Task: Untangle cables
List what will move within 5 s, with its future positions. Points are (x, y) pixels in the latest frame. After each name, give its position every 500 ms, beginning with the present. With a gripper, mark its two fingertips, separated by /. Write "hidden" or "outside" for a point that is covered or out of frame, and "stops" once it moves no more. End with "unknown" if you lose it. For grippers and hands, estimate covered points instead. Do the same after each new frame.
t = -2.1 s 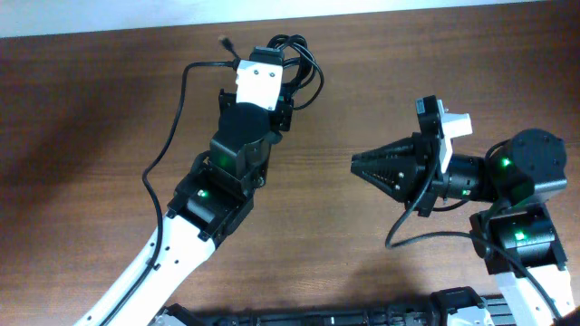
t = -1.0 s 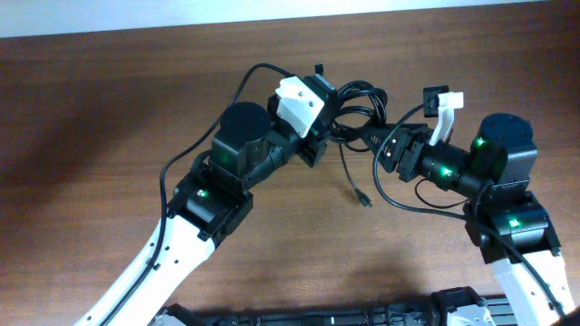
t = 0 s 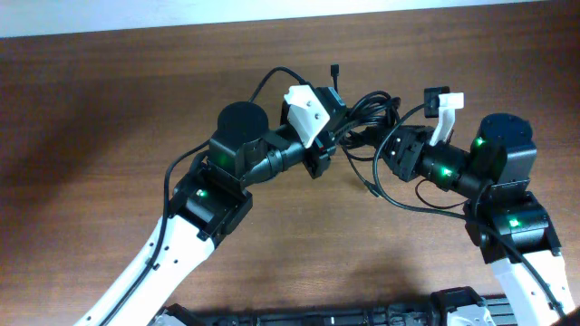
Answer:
black cable bundle: (365, 123) (365, 124) (361, 121) (359, 116) (358, 110) (356, 104) (318, 64) (309, 79) (341, 106) (358, 116) (360, 116)
robot's left gripper: (359, 118)/(360, 118) (360, 120)/(361, 120) (338, 105)/(339, 106) (336, 100)/(337, 101) (344, 84)/(344, 85) (328, 69)/(329, 70) (282, 45)/(283, 45) (273, 60)/(274, 60) (311, 86)/(312, 86) (327, 96)/(328, 97) (328, 99)/(329, 100)
robot's right gripper: (367, 131)/(371, 130) (367, 129)/(367, 129) (356, 133)/(356, 133) (351, 143)/(351, 143) (351, 148)/(351, 147) (351, 155)/(351, 152) (353, 186)/(350, 174) (344, 143)/(355, 133) (354, 133)/(376, 130) (365, 131)/(391, 131) (373, 131)/(402, 134)

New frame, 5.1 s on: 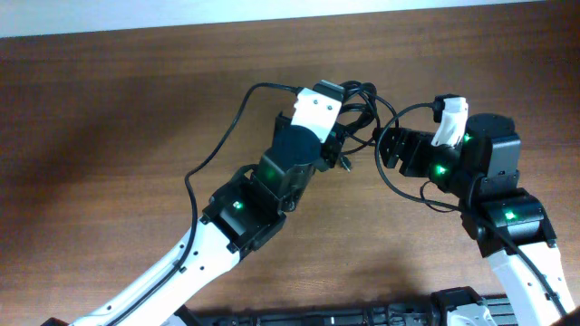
black cable bundle: (360, 116) (365, 120) (361, 124) (358, 127) (363, 133) (377, 141) (381, 143) (378, 141) (372, 138) (321, 106) (336, 110)
robot's left gripper: (330, 100)/(330, 101) (341, 108)/(342, 108) (345, 117)/(346, 117) (329, 112)/(330, 113) (333, 112)/(334, 113) (359, 126)/(360, 126) (362, 127)/(363, 128) (360, 124)/(360, 124) (344, 114)/(345, 115) (290, 87)/(291, 87) (302, 91)/(303, 91)
robot's right gripper: (376, 132)/(405, 136) (382, 132)/(412, 137) (410, 144)/(446, 156) (416, 144)/(455, 157) (383, 142)/(419, 141) (379, 142)/(414, 140) (386, 143)/(422, 145) (393, 144)/(431, 148) (390, 143)/(427, 147) (403, 146)/(442, 153) (387, 134)/(423, 137)

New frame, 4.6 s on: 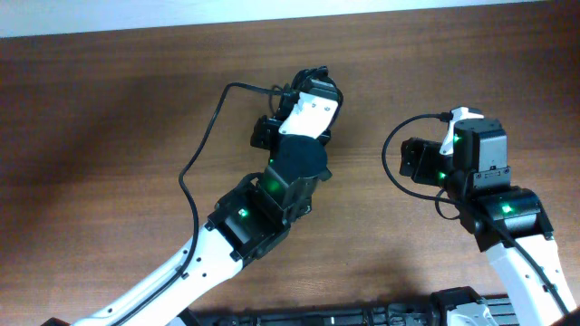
black cable bundle: (308, 98) (343, 113) (367, 125) (366, 124) (371, 127) (369, 129) (362, 130) (355, 132) (359, 149) (372, 176) (372, 178)
robot's left gripper: (290, 87)/(291, 87) (314, 95)/(315, 95) (342, 108)/(343, 109) (343, 105)/(344, 105) (346, 108)/(347, 108) (314, 101)/(315, 101) (300, 97)/(301, 97) (330, 108)/(331, 109) (344, 124)/(345, 125) (359, 149)/(360, 150) (360, 153)/(360, 154)
robot's right gripper: (404, 146)/(443, 152) (380, 132)/(415, 134) (371, 128)/(404, 128) (373, 131)/(406, 133) (386, 137)/(422, 142) (411, 147)/(452, 156) (419, 151)/(463, 161) (410, 153)/(455, 157) (397, 161)/(441, 152) (381, 175)/(412, 156) (393, 167)/(394, 166)

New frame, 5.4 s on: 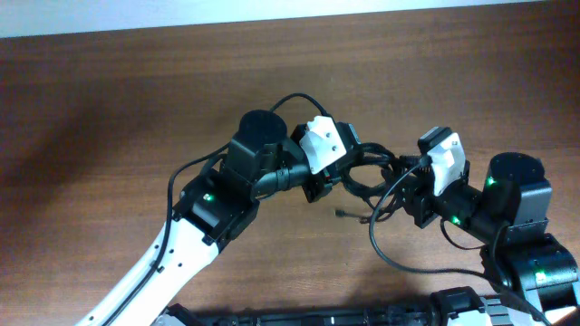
black cable bundle: (372, 178) (368, 180) (373, 175) (379, 164) (365, 162) (361, 164) (354, 159) (352, 159) (360, 169) (359, 166) (355, 156)
robot's left gripper: (360, 153)/(361, 154) (359, 155)/(359, 156) (346, 128)/(371, 178) (335, 128)/(367, 172) (330, 128)/(360, 160) (335, 134)/(347, 146) (339, 136)/(339, 136) (324, 128)/(324, 128) (345, 146)/(345, 146) (339, 140)/(339, 140) (320, 131)/(320, 131)
robot's right gripper: (383, 170)/(399, 158) (388, 164)/(391, 161) (397, 158)/(397, 158) (408, 148)/(408, 148) (389, 146)/(389, 146) (385, 148)/(385, 148) (384, 149)/(384, 149) (376, 158)/(399, 142) (385, 158)/(393, 152) (389, 153)/(390, 153) (386, 152)/(386, 152)

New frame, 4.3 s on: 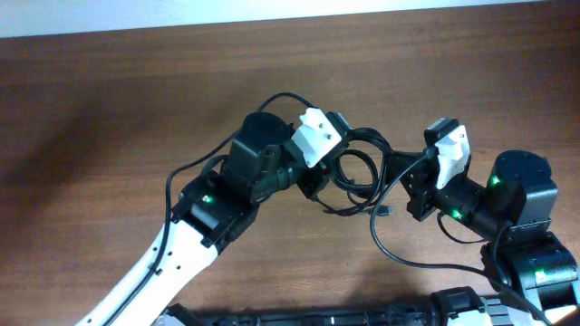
black cable bundle: (361, 169) (357, 160) (352, 150) (352, 142) (355, 146) (359, 155) (359, 156) (356, 151) (355, 149) stops
robot's left gripper: (345, 145)/(345, 145) (326, 134)/(326, 134) (316, 128)/(316, 128) (313, 125)/(313, 125) (305, 122)/(305, 122) (341, 136)/(341, 136) (340, 130)/(340, 130) (332, 128)/(332, 128) (319, 126)/(319, 126) stops
robot's right gripper: (389, 155)/(390, 155) (386, 152)/(386, 152) (388, 149)/(388, 149) (406, 134)/(406, 134) (393, 138)/(425, 139) (383, 151)/(404, 142) (388, 149)/(393, 146) (386, 145)/(386, 145) (396, 139)/(396, 139) (409, 141)/(409, 141) (413, 145)/(413, 145)

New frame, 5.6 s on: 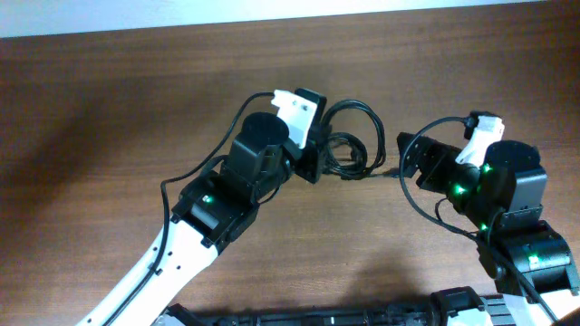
black cable bundle: (352, 146) (364, 158) (373, 157) (380, 153) (377, 152) (351, 166) (346, 171) (351, 173) (350, 177) (350, 175) (352, 170)
robot's left gripper: (328, 127)/(328, 127) (346, 139)/(346, 139) (357, 138)/(359, 141) (319, 125)/(358, 161) (295, 127)/(340, 146) (290, 129)/(327, 138) (296, 156)/(330, 164) (311, 166)/(341, 172) (321, 185)/(351, 166) (334, 183)/(341, 175) (342, 170)/(342, 170)
robot's right gripper: (400, 136)/(433, 146) (378, 146)/(407, 137) (390, 143)/(390, 143) (396, 139)/(396, 139) (390, 136)/(390, 136) (367, 153)/(367, 153) (363, 159)/(363, 158) stops

